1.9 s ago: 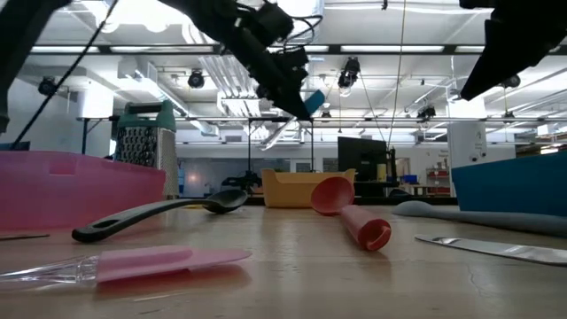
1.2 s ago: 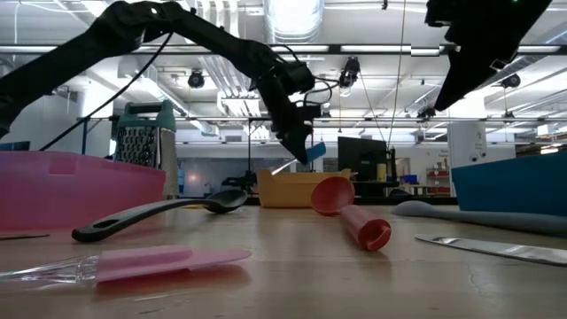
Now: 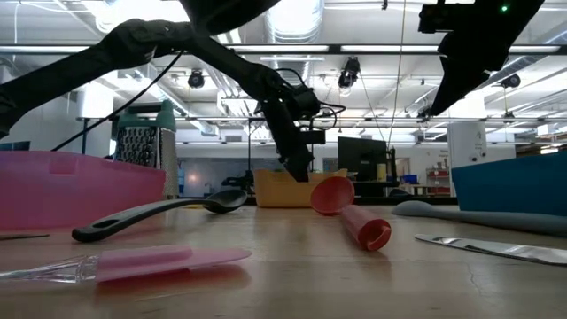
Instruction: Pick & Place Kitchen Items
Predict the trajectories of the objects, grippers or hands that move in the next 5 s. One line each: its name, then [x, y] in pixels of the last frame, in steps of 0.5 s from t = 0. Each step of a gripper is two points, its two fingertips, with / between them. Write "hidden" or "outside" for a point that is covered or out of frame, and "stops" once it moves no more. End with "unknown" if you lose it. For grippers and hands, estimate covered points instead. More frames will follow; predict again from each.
black serving spoon: [159, 212] [159, 212] [159, 212] [159, 212] [159, 212] [159, 212] [159, 212] [159, 212] [164, 208] [174, 199] [194, 160]
pink plastic bin: [75, 190] [75, 190] [75, 190] [75, 190] [75, 190] [75, 190] [75, 190] [76, 190] [80, 190] [91, 190] [98, 190]
robot's left gripper: [305, 185]/[306, 187] [301, 150]/[304, 153] [291, 65]/[296, 62] [251, 46]/[261, 35] [207, 126]/[224, 124] [187, 178]/[206, 177] [190, 198]/[210, 195] [191, 218]/[211, 217] [195, 220]/[208, 220] [229, 208]/[236, 206] [263, 180]/[270, 176]
robot's right gripper: [432, 115]/[436, 112] [433, 115]/[436, 113] [432, 115]/[434, 114] [429, 114]/[432, 113] [427, 116]/[431, 114] [426, 117]/[432, 115] [427, 118]/[432, 116] [426, 117]/[431, 117] [428, 118]/[430, 118] [431, 124]/[433, 123] [437, 133]/[440, 132]

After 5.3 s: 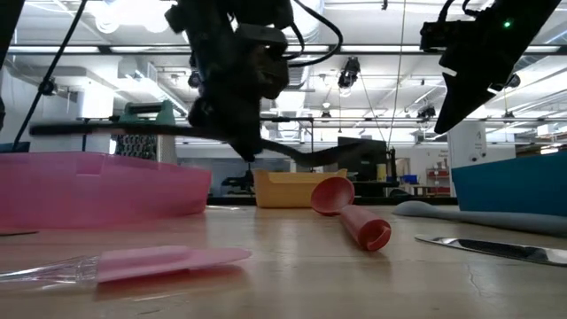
black serving spoon: [200, 136] [146, 78] [126, 74] [81, 118] [67, 147] hidden hidden hidden hidden hidden hidden
pink plastic bin: [98, 190] [98, 190] [98, 190] [98, 190] [98, 190] [82, 185] [76, 186] stops
robot's left gripper: [250, 158]/[255, 153] [145, 99]/[147, 96] [119, 89]/[122, 87] [72, 125]/[77, 125] [80, 176]/[85, 176] [1, 191]/[6, 194] outside/[6, 189] outside/[4, 188] outside/[4, 189] outside outside

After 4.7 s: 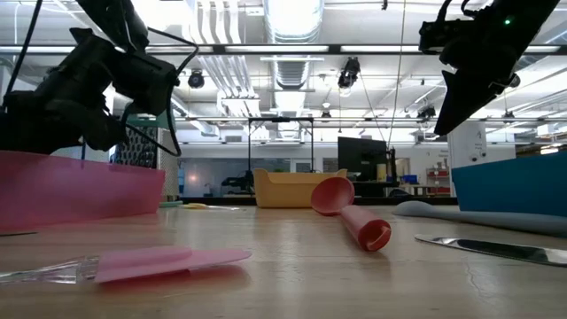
yellow brush with clear handle: [207, 206] [207, 206] [207, 206] [207, 206] [207, 206] [207, 206] [207, 206] [210, 204] [214, 201] [209, 203] [205, 192]
robot's left gripper: outside outside [37, 144]/[52, 146] [158, 149]/[170, 137] [218, 124]/[217, 119] [194, 154]/[194, 156] [196, 177]/[192, 181] [193, 200]/[190, 203] [192, 209]/[190, 211] [193, 211]/[193, 211] [176, 197]/[176, 197]

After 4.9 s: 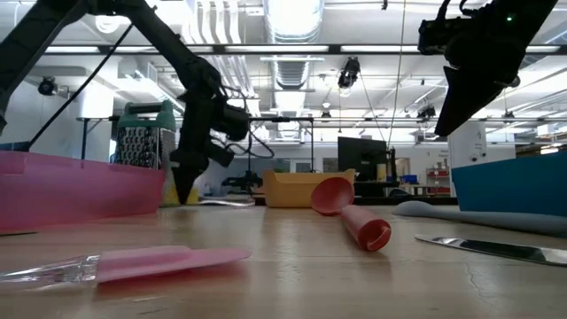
yellow brush with clear handle: [204, 200] [209, 159] [265, 89] [308, 87] [314, 123] [311, 155] [307, 170] hidden hidden hidden hidden
robot's left gripper: [180, 202]/[180, 202] [185, 165]/[185, 166] [251, 98]/[252, 98] [301, 103]/[301, 103] [306, 134]/[306, 135] [297, 166]/[298, 166] [289, 183]/[290, 183] [283, 185]/[285, 187] [284, 177]/[287, 180] [287, 127]/[292, 126] [275, 70]/[281, 64]

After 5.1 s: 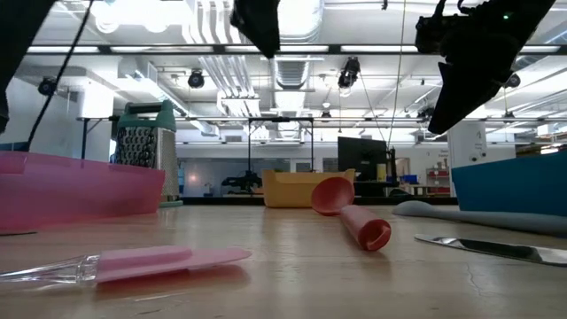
silver table knife: [505, 251] [505, 251] [505, 251] [505, 251] [505, 251] [505, 251] [509, 251] [510, 255] [478, 259] [453, 152] [428, 44]
red ice cream scoop: [351, 214] [351, 214] [351, 214] [351, 214] [351, 214] [351, 214] [351, 214] [351, 214] [349, 214] [357, 176] [366, 139]
robot's left gripper: [269, 59]/[275, 52] [214, 34]/[214, 28] [182, 97]/[185, 104] [200, 137]/[203, 144] [223, 112]/[227, 115] [229, 113]/[230, 118] [226, 134]/[226, 140] [226, 134]/[226, 140] [225, 135]/[225, 142] stops
robot's right gripper: [430, 133]/[436, 134] [427, 130]/[432, 133] [403, 99]/[406, 114] [416, 109]/[412, 123] outside outside outside outside outside outside outside

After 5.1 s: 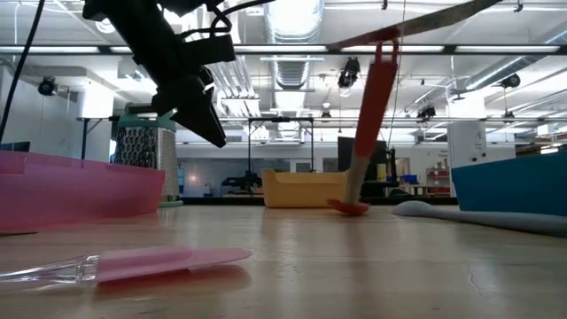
silver table knife: [423, 23] [405, 21] [478, 40] hidden hidden hidden hidden hidden hidden hidden hidden
red ice cream scoop: [368, 131] [373, 217] stops
robot's right gripper: outside outside outside outside outside outside outside outside outside [500, 99]/[515, 106] [414, 23]/[419, 29]

